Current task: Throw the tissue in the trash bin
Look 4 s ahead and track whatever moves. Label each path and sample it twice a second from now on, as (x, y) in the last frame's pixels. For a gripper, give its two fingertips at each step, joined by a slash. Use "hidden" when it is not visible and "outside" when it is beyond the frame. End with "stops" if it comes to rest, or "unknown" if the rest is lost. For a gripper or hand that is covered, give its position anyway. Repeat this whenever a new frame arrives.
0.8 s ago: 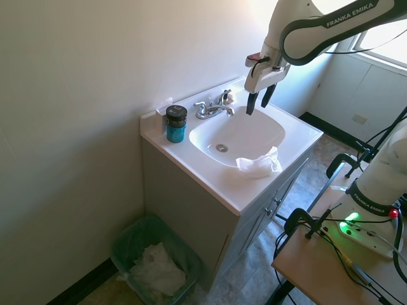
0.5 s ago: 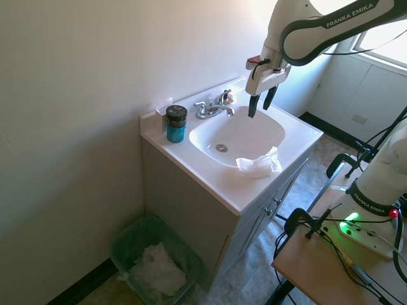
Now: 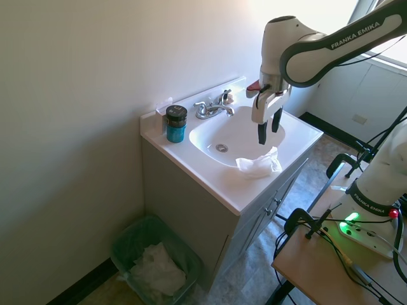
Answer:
crumpled white tissue: (260, 165) (260, 165) (260, 165) (260, 165) (259, 164) (237, 154) (215, 152) (188, 172) (162, 192)
gripper: (274, 130)/(263, 142) (282, 148)/(272, 161) (273, 159)/(263, 173) (271, 162)/(262, 172) (268, 162)/(264, 166) (258, 151)/(258, 151) (216, 148)/(216, 148) (178, 174)/(178, 174) (166, 189)/(166, 189)

